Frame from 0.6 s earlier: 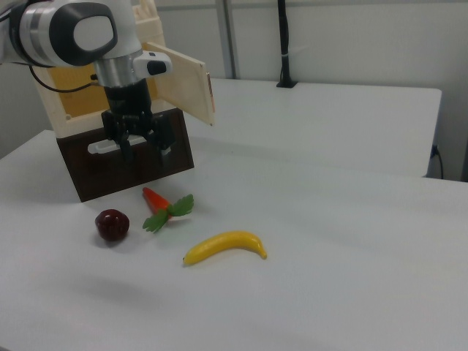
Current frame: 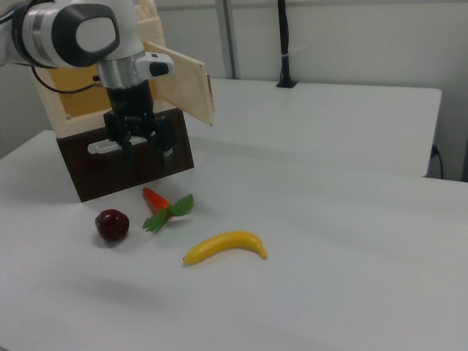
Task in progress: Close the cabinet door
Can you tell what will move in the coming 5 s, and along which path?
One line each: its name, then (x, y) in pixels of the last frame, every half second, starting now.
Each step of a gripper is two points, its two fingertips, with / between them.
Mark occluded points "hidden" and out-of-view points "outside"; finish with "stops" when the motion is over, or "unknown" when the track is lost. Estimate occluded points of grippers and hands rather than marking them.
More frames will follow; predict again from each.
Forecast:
cream cabinet door with orange handle: (181, 83) (181, 83) (181, 83) (181, 83) (181, 83) (177, 84) (172, 87) (165, 89) (142, 89) (119, 89) (112, 86)
gripper: (167, 166)/(133, 161) (158, 171)/(146, 169) (154, 168)/(154, 168) (173, 105)/(172, 105) (194, 42)/(194, 42) (207, 49)/(207, 49) (196, 53)/(196, 53) (177, 54)/(177, 54) (153, 69)/(153, 69) (107, 72)/(107, 72) (60, 72)/(60, 72)

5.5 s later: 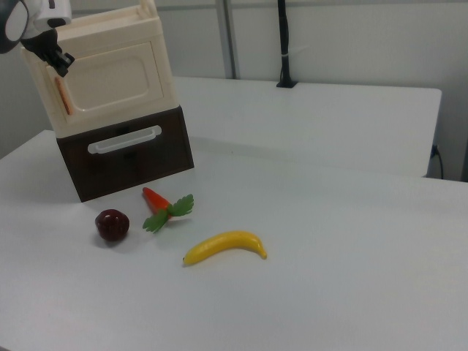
gripper: (65, 74)/(65, 74) (65, 70)/(64, 70) (69, 70)/(69, 69) (69, 65)/(69, 65) (70, 66)/(69, 66) (71, 67)/(71, 67) (71, 67)/(71, 66) (64, 68)/(64, 68) (63, 70)/(63, 70) (104, 99)/(104, 99) (136, 134)/(136, 134)

